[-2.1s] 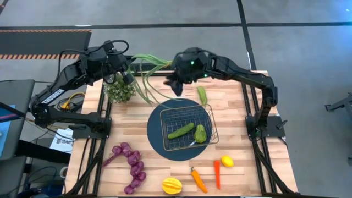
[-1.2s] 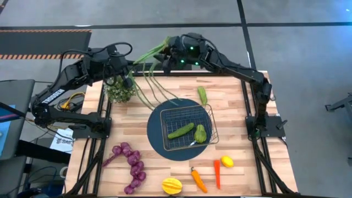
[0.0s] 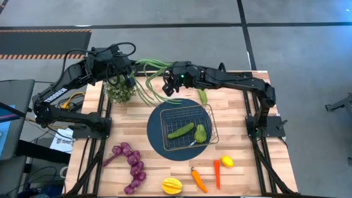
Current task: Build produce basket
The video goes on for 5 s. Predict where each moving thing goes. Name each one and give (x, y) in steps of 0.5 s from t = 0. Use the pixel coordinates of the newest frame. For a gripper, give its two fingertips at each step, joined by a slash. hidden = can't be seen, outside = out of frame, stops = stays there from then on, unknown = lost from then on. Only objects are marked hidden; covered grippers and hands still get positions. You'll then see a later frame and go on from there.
bundle of long green beans: (152, 76) (152, 75) (153, 71) (154, 75) (156, 77) (159, 77) (162, 79) (163, 82) (166, 85) (167, 84) (168, 77)
robot's left gripper: (139, 63)/(139, 63) (139, 63)/(139, 63) (143, 69)/(143, 69) (153, 70)/(153, 70) (148, 63)/(148, 63) (153, 67)/(153, 67) (153, 70)/(153, 70) (155, 69)/(155, 69) (155, 69)/(155, 69) (155, 70)/(155, 70) (159, 73)/(159, 73)
robot's right gripper: (163, 79)/(167, 76) (158, 78)/(160, 75) (158, 57)/(161, 53) (155, 63)/(156, 59) (163, 72)/(165, 67) (164, 72)/(165, 69) (162, 67)/(164, 62) (164, 83)/(167, 72) (178, 88)/(183, 79) (180, 73)/(186, 64) (177, 58)/(184, 49)

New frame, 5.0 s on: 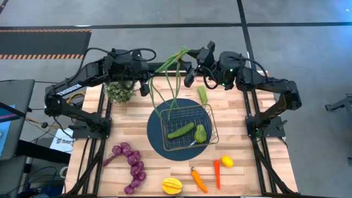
bundle of long green beans: (168, 77) (167, 77) (167, 77) (193, 72) (215, 72) (223, 93) (196, 105) (182, 108) (182, 115) (183, 121) (183, 126)
robot's left gripper: (159, 73)/(159, 73) (161, 71)/(161, 71) (161, 71)/(161, 72) (152, 59)/(153, 64) (132, 67)/(133, 72) (131, 68)/(133, 74) stops
robot's right gripper: (177, 58)/(184, 49) (162, 62)/(167, 53) (165, 58)/(165, 57) (186, 48)/(186, 48) (218, 55)/(218, 54) (223, 78)/(223, 77) (191, 94)/(191, 93) (175, 89)/(175, 88) (177, 93)/(178, 92) (185, 96)/(185, 96) (188, 108)/(188, 108)

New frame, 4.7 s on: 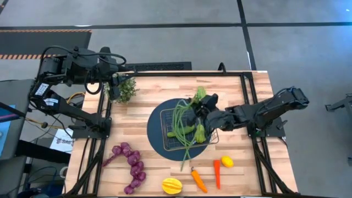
bundle of long green beans: (184, 123) (183, 129) (184, 131) (184, 133) stops
robot's right gripper: (188, 100)/(188, 100) (194, 113)/(194, 113) (199, 119)/(199, 118) (194, 124)/(194, 123) (193, 129)/(194, 128) (191, 126)/(193, 121) (191, 129)/(195, 121) (190, 127)/(193, 118) (190, 127)/(193, 119) (188, 125)/(192, 117) (190, 124)/(195, 116)

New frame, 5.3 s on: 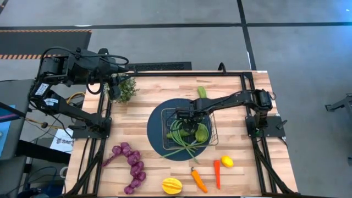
robot's left gripper: (129, 71)/(130, 76) (128, 71)/(130, 76) (128, 71)/(130, 76) (129, 71)/(130, 76) (129, 71)/(130, 76) (129, 71)/(130, 76) (128, 72)/(129, 77) (136, 84)/(138, 89) (141, 100)/(143, 104) stops
robot's right gripper: (192, 124)/(196, 117) (186, 124)/(190, 116) (184, 128)/(189, 121) (191, 127)/(195, 119) (184, 127)/(188, 120) (188, 128)/(193, 120) (179, 125)/(183, 117) (179, 126)/(183, 118) (185, 125)/(188, 117) (186, 126)/(189, 118) (184, 128)/(189, 121)

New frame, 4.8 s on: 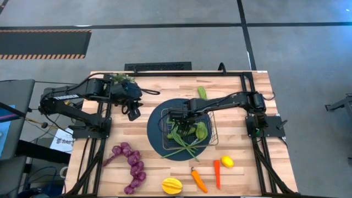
robot's right gripper: (184, 127)/(189, 119) (184, 128)/(190, 121) (185, 129)/(189, 121) (184, 129)/(189, 121) (181, 128)/(186, 121) (180, 130)/(184, 123) (181, 128)/(188, 119) (184, 123)/(191, 111) (185, 127)/(192, 115) (178, 127)/(185, 115) (178, 125)/(183, 116)

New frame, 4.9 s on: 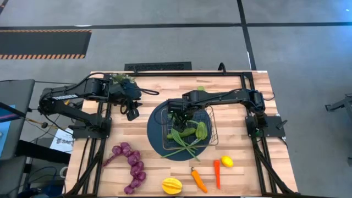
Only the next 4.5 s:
robot's right gripper: (179, 126)/(186, 116) (173, 122)/(178, 115) (182, 118)/(187, 109) (176, 123)/(180, 115) (173, 127)/(177, 119) (196, 123)/(202, 115) (200, 124)/(205, 116) (217, 132)/(225, 126) (214, 161)/(224, 158) (210, 180)/(219, 178)

